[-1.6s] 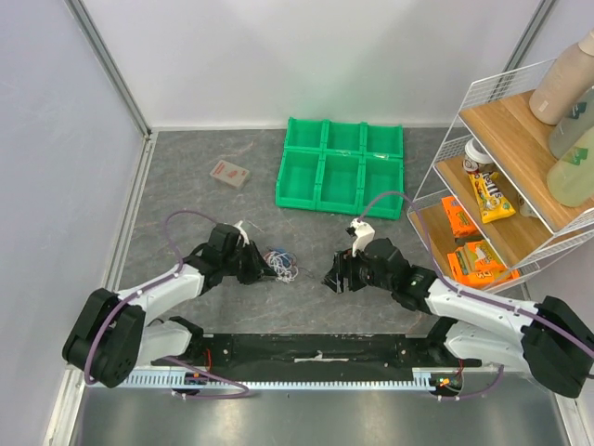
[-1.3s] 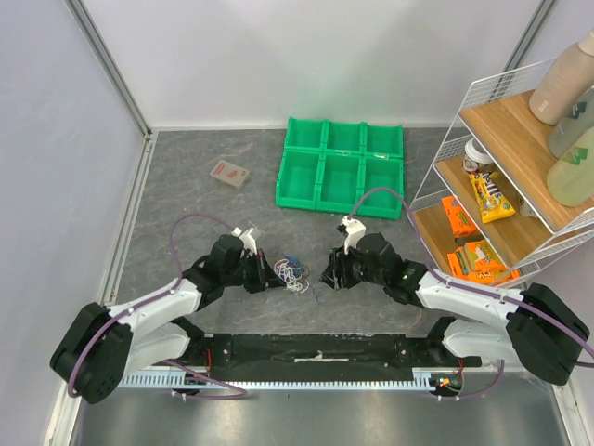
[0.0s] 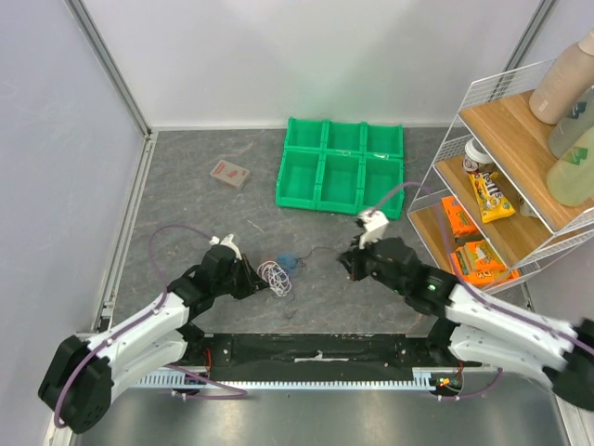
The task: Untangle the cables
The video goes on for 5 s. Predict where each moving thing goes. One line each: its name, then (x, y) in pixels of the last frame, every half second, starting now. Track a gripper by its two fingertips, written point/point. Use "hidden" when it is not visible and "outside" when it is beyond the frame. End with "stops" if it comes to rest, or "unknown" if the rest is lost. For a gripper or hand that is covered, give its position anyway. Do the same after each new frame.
black cable: (304, 259) (331, 237) (349, 205) (311, 211) (304, 214) (295, 173) (324, 111) (353, 127) (381, 143) (410, 147) (396, 139)
blue cable: (289, 263) (295, 252) (304, 244) (301, 235) (301, 248) (273, 244) (251, 252) (247, 252) (243, 253) stops
purple cable: (281, 278) (283, 277) (285, 275) (282, 276) (281, 282) (275, 278) (271, 271) stops
white cable: (273, 277) (265, 274) (263, 274) (269, 269) (266, 269) (266, 267) stops
white cable: (277, 281) (270, 277) (270, 278) (273, 272) (271, 273) (270, 271) stops
orange cable: (271, 268) (274, 264) (278, 268) (279, 268) (277, 267) (275, 264) (271, 254) stops
robot's left gripper: (268, 285)/(268, 285) (254, 282)/(254, 282) (247, 283)/(247, 283) (249, 260)/(265, 256) (293, 208)/(308, 223) (305, 205)/(305, 205) (251, 243)/(251, 243) (246, 226)/(246, 226) (251, 226)/(259, 226) (251, 228)/(261, 227) (253, 230)/(263, 229)
robot's right gripper: (337, 256)/(337, 256) (395, 200)/(395, 200) (421, 138)/(421, 138) (336, 156)/(336, 156) (312, 171)/(312, 171) (304, 130)/(304, 130) (434, 12)/(434, 12) (340, 101)/(340, 101) (355, 89)/(355, 89) (394, 66)/(394, 66) (385, 80)/(385, 80)

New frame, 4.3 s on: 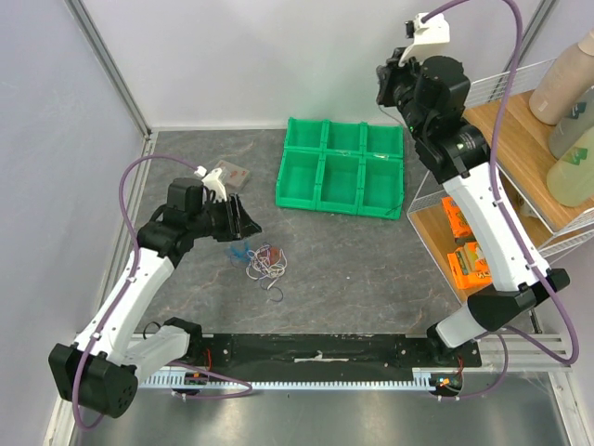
black cable: (401, 153) (400, 141) (386, 133) (371, 141) (349, 167) (341, 180) (339, 185) stops
blue cable: (240, 253) (240, 253) (240, 253) (240, 253) (240, 253) (240, 253) (240, 253) (242, 253) (243, 254) (247, 248) (206, 144)
white cable: (269, 267) (269, 267) (269, 267) (269, 267) (269, 267) (269, 267) (269, 267) (269, 267) (269, 267) (269, 267) (281, 267)
robot's left gripper: (251, 229)/(260, 229) (253, 230)/(263, 229) (253, 231)/(263, 230) (253, 230)/(264, 229) (253, 231)/(264, 229) (253, 231)/(262, 230) (246, 240)/(262, 235) (239, 251)/(254, 241) (253, 248)/(253, 248) (246, 235)/(246, 235) (190, 123)/(190, 123)
robot's right gripper: (381, 68)/(381, 68) (388, 73)/(388, 73) (390, 62)/(390, 62) (364, 71)/(364, 71) (347, 105)/(347, 105) (349, 156)/(349, 156) (333, 178)/(345, 178) (311, 220)/(331, 214) (280, 253)/(292, 246) (286, 262)/(288, 261) (305, 257)/(305, 257)

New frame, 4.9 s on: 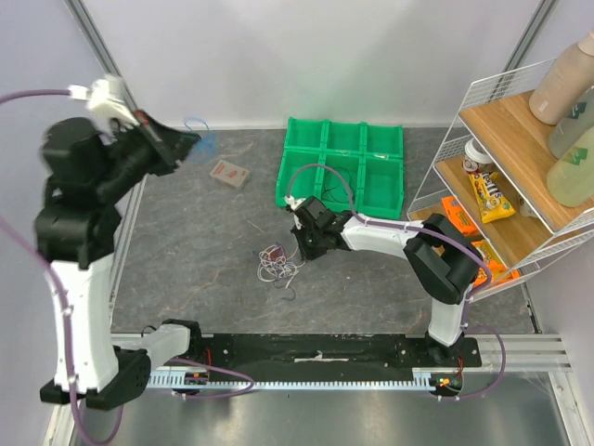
blue cable: (200, 142) (236, 156) (267, 199) hidden hidden (381, 190) stops
purple cable: (278, 271) (281, 272) (281, 272) (281, 272) (281, 272) (281, 272) (281, 272) (281, 272) (264, 234) (220, 182) (204, 136)
white cable: (276, 264) (276, 264) (276, 264) (276, 264) (276, 264) (276, 264) (276, 265) (276, 266) (275, 260) (274, 249) (278, 252)
orange cable: (276, 254) (273, 255) (273, 255) (273, 255) (273, 255) (273, 255) (272, 255) (272, 255) (277, 246) (268, 236) (276, 254)
robot's left gripper: (199, 135)/(199, 135) (233, 133)/(233, 133) (269, 166)/(269, 166) (272, 171)/(275, 165) (253, 212)/(268, 203) (251, 240)/(271, 229) (256, 256)/(272, 247) (244, 262)/(261, 255) (251, 231)/(251, 231) (191, 123)/(191, 123) (141, 67)/(141, 67)
robot's right gripper: (303, 258)/(303, 258) (286, 213)/(307, 196) (272, 194)/(290, 174) (276, 182)/(276, 182) (360, 156)/(360, 156) (375, 177)/(394, 176) (295, 239)/(309, 230) (280, 268)/(291, 260) (292, 268)/(293, 268) (298, 265)/(298, 265) (300, 263)/(300, 263)

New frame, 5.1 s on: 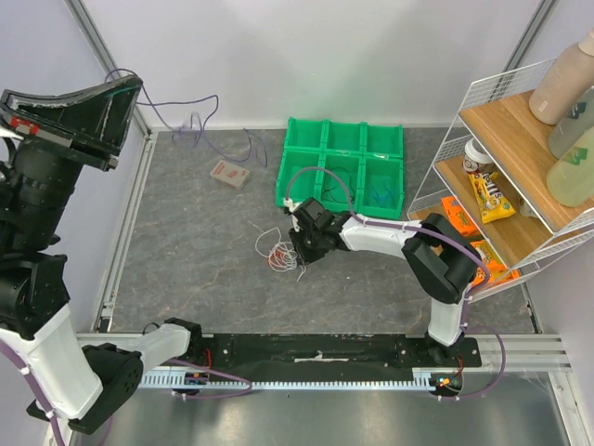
purple cable: (202, 128) (237, 148) (246, 162) (255, 182) (264, 186) (283, 171) (295, 175) stops
robot's left gripper: (142, 71)/(142, 71) (212, 116)/(212, 116) (234, 145)/(234, 145) (243, 156)/(243, 156) (246, 156)/(246, 156) (207, 195)/(227, 183) (214, 211)/(233, 202) (238, 234)/(253, 227) (259, 241)/(272, 233) (255, 251)/(267, 244) (257, 253)/(268, 246)
robot's right gripper: (299, 263)/(302, 262) (293, 220)/(312, 205) (251, 179)/(272, 160) (241, 183)/(259, 170) (243, 178)/(243, 178) (269, 157)/(269, 157) (293, 160)/(294, 160) (297, 177)/(315, 174) (305, 176)/(323, 175) (295, 148)/(299, 148) (304, 165)/(304, 165)

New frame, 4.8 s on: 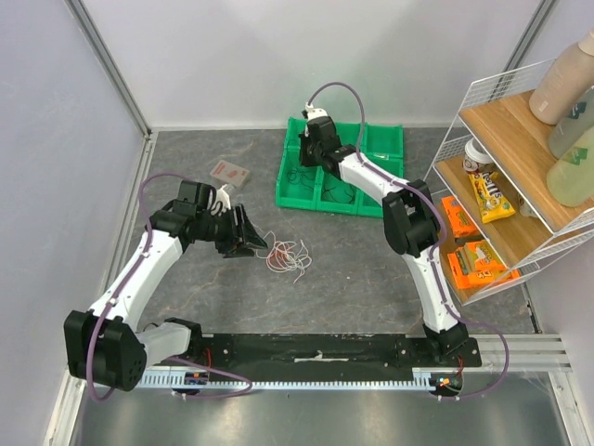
white cable: (280, 254) (282, 254) (282, 254) (282, 255) (283, 256) (286, 228) (287, 199) (280, 186) (272, 169) (249, 150) (212, 163)
white cable: (291, 259) (291, 259) (291, 259) (291, 259) (292, 259) (291, 242) (292, 222) (297, 216) (302, 221) (304, 228) (308, 244)
orange cable: (282, 255) (282, 255) (282, 255) (282, 255) (283, 255) (286, 256) (293, 255) (298, 254) stops
robot's left gripper: (255, 253)/(266, 246) (259, 253)/(270, 245) (257, 255)/(270, 248) (260, 256)/(272, 248) (273, 246)/(283, 241) (282, 231)/(282, 231) (279, 187)/(279, 187) (277, 165)/(277, 165) (235, 116)/(235, 116) (188, 67)/(188, 67) (134, 55)/(134, 55)
robot's right gripper: (301, 158)/(301, 158) (294, 147)/(310, 145) (290, 147)/(299, 146) (305, 172)/(307, 171) (310, 207)/(324, 204) (301, 251)/(316, 244) (298, 214)/(314, 199) (280, 185)/(284, 182) (305, 248)/(310, 246) (313, 257)/(313, 257) (319, 262)/(326, 259)

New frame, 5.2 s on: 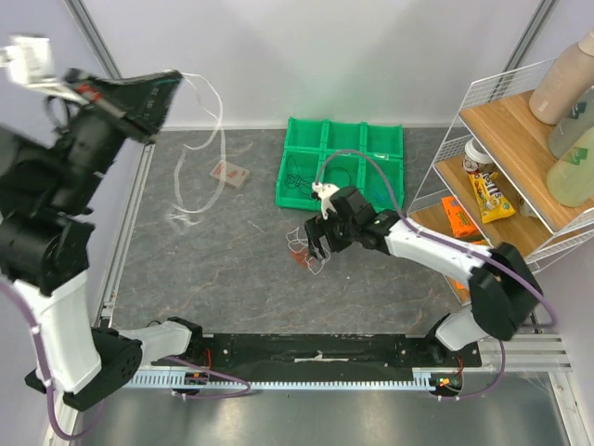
white cable: (198, 167) (226, 186) (261, 200) (272, 175) (322, 139) (339, 121) (340, 135) (342, 138) (342, 123) (342, 133) (342, 138)
robot's left gripper: (182, 69)/(182, 69) (234, 133)/(234, 133) (240, 137)/(240, 137) (242, 144)/(245, 143) (225, 184)/(245, 175) (225, 199)/(245, 193) (227, 201)/(246, 197) (232, 206)/(250, 202) (233, 203)/(250, 199) (236, 202)/(253, 198) (245, 206)/(260, 201)
robot's right gripper: (310, 252)/(332, 239) (282, 171)/(305, 155) (256, 172)/(272, 162) (273, 159)/(273, 159) (325, 101)/(325, 101) (347, 93)/(347, 93) (353, 130)/(353, 130) (350, 114)/(350, 114) (348, 92)/(348, 92) (348, 123)/(348, 123) (351, 140)/(356, 141)

